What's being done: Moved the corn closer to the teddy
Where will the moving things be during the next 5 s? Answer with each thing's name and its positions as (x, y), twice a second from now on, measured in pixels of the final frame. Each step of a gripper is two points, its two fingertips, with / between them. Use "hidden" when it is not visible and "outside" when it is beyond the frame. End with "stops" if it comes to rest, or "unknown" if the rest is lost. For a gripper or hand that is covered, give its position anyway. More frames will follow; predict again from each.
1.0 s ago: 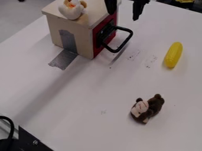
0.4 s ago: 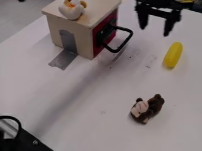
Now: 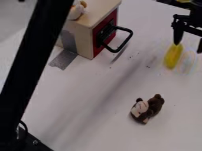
yellow toy corn: (173, 55) (174, 55) (174, 55) (174, 55) (174, 55) (173, 55) (174, 55) (175, 56) (175, 56) (165, 55) (142, 86)
black robot gripper: (176, 45)/(199, 53) (172, 50)/(194, 60) (174, 50)/(195, 59) (174, 48)/(195, 58) (176, 43)/(199, 52) (172, 49)/(193, 59) (166, 49)/(186, 60) (165, 55)/(183, 64) (164, 60)/(179, 68) (153, 60)/(168, 68) (131, 89)/(146, 99)

